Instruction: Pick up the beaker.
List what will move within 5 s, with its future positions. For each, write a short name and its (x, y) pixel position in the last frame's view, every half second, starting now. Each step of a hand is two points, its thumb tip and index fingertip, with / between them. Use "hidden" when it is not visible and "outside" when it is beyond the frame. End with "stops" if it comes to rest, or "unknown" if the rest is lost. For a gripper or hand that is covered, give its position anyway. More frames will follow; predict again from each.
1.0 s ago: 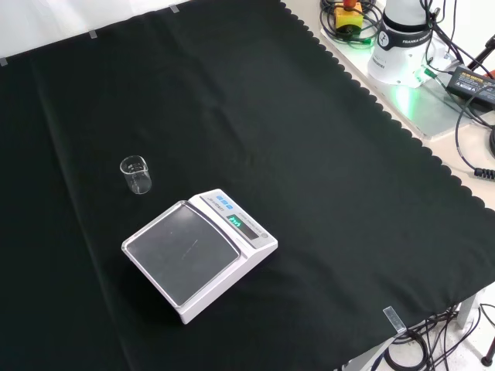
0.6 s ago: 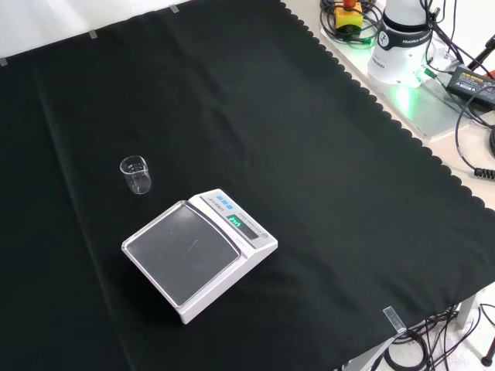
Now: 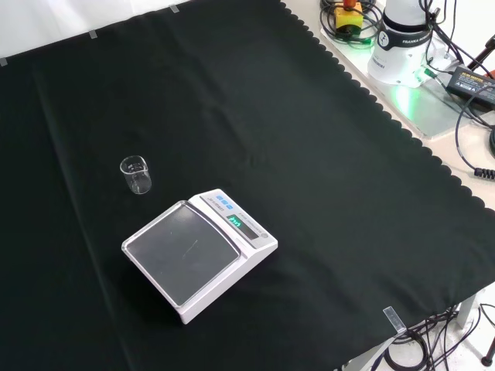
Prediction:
white robot hand: outside outside (196, 56)/(135, 35) (161, 90)/(99, 72) (147, 125)/(88, 113) (153, 141)/(97, 133) (153, 156)/(99, 151) (154, 167)/(101, 161) (155, 175)/(105, 168) (157, 179)/(110, 170) (159, 177)/(122, 170)

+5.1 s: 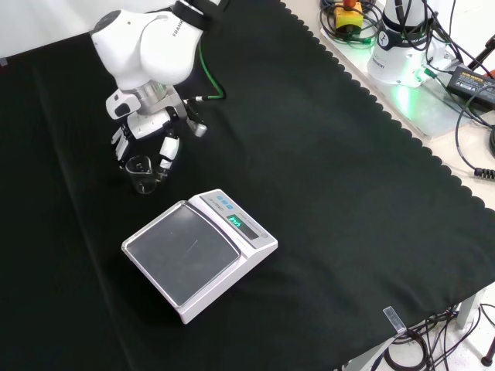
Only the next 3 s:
clear glass beaker: (142, 175) (144, 168) (143, 148) (155, 111) (170, 71) (190, 47) (213, 46)
white robot hand: (159, 177)/(125, 169) (159, 173)/(128, 159) (161, 155)/(128, 141) (174, 118)/(138, 106) (189, 76)/(152, 65) (211, 51)/(172, 42) (233, 51)/(195, 42)

